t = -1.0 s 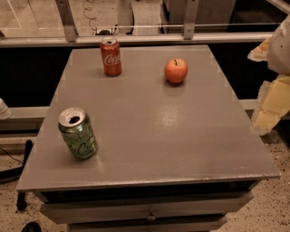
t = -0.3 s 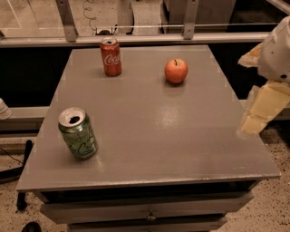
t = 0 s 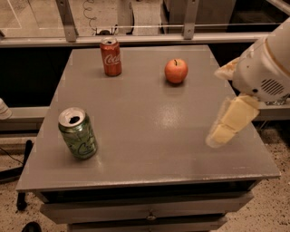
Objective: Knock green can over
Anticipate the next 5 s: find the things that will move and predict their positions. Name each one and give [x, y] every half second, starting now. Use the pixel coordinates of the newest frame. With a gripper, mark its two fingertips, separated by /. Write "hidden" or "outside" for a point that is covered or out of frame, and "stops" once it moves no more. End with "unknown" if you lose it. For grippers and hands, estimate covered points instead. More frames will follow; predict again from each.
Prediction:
green soda can: [78, 134] [78, 134] [78, 134] [78, 134] [78, 134] [78, 134] [78, 134] [77, 127] [82, 119] [92, 105] [102, 92]
robot gripper: [210, 143]/[215, 73] [173, 164]/[183, 98] [158, 169]/[171, 103] [149, 174]/[162, 109] [124, 177]/[139, 114] [97, 171]/[115, 111] [77, 163]/[100, 106] [70, 150]/[89, 111] [76, 138]/[90, 115] [90, 127]/[101, 101] [104, 116]/[112, 88]

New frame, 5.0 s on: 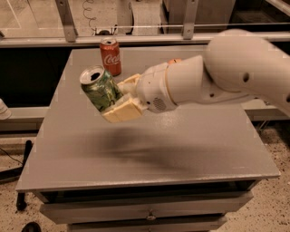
green soda can: [102, 92] [118, 109] [134, 127] [152, 136] [168, 135] [179, 126] [184, 128] stops
robot gripper: [104, 116]/[112, 88] [124, 132]/[130, 106] [144, 148]/[147, 125] [163, 154]/[165, 131] [178, 153]/[179, 129] [188, 143]/[188, 120] [189, 149]/[191, 106] [186, 156]/[192, 94] [188, 158]/[199, 88] [211, 157]/[234, 82] [241, 159]/[270, 86]

